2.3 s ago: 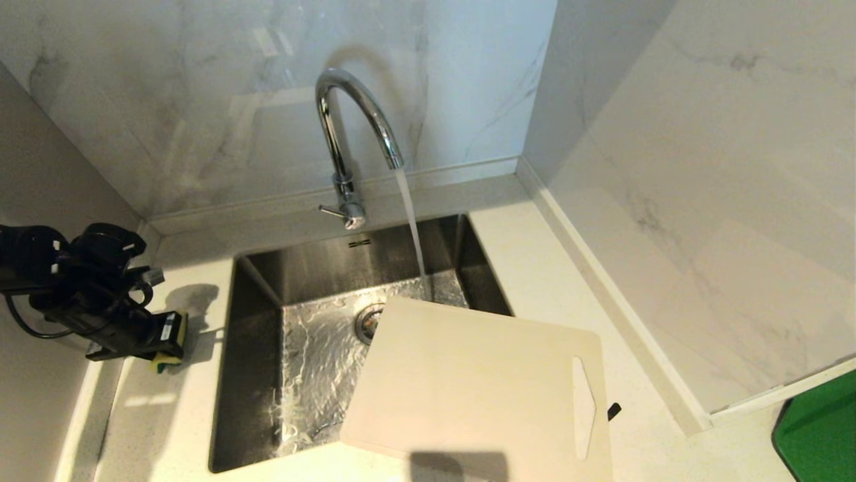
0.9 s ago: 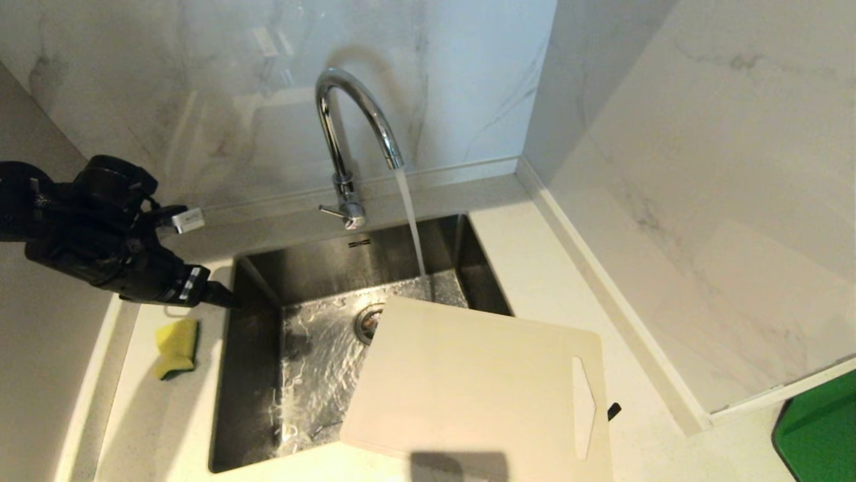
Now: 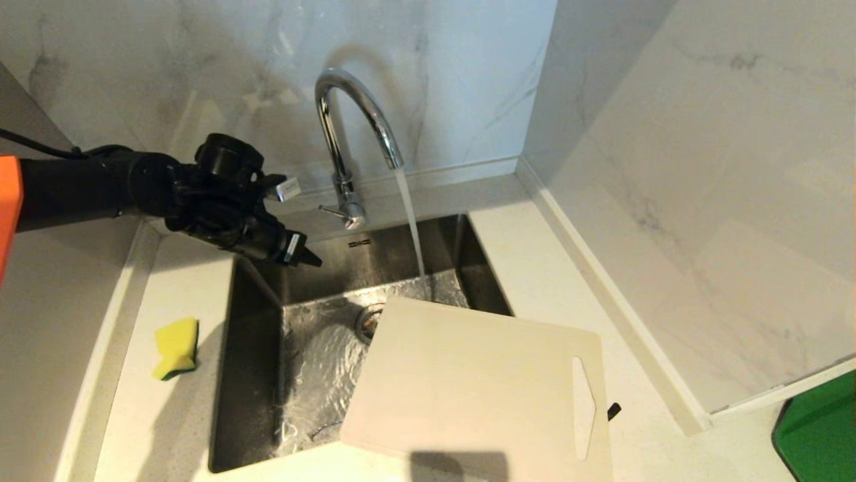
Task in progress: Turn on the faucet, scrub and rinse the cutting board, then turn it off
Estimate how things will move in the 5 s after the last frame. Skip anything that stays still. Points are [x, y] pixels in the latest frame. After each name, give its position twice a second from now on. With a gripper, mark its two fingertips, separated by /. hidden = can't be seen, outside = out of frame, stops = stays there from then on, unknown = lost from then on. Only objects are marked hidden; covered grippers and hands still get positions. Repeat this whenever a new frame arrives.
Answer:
robot's left gripper: [295, 264]/[317, 269] [323, 244]/[324, 245] [326, 234]/[327, 234] [326, 226]/[327, 226] [327, 220]/[328, 220] [326, 211]/[327, 211] [324, 209]/[325, 209] [325, 204]/[325, 204] [322, 215]/[322, 215] stops

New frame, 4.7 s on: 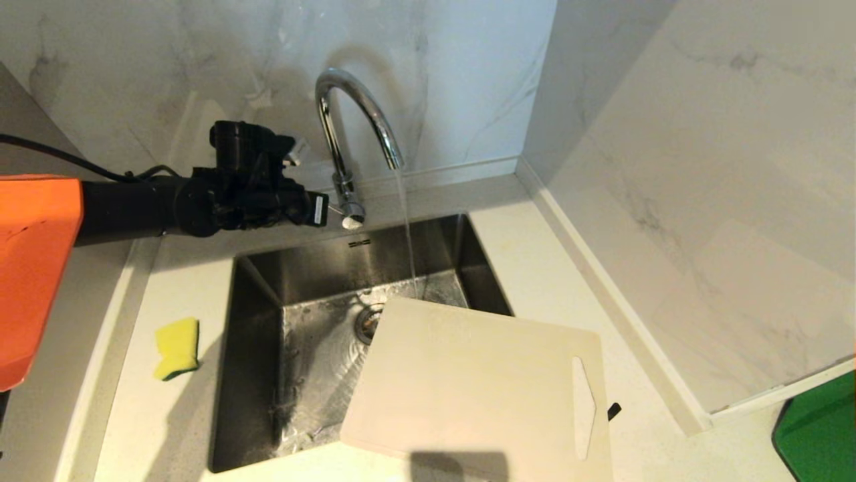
robot's left gripper: [321, 211]/[322, 211] [322, 209]/[323, 209] [320, 208]/[321, 209] [320, 209]/[321, 209] [304, 208]/[305, 209] [250, 214]/[251, 215] [160, 230]/[161, 230] [72, 311]/[73, 311] [24, 436]/[26, 437] outside outside

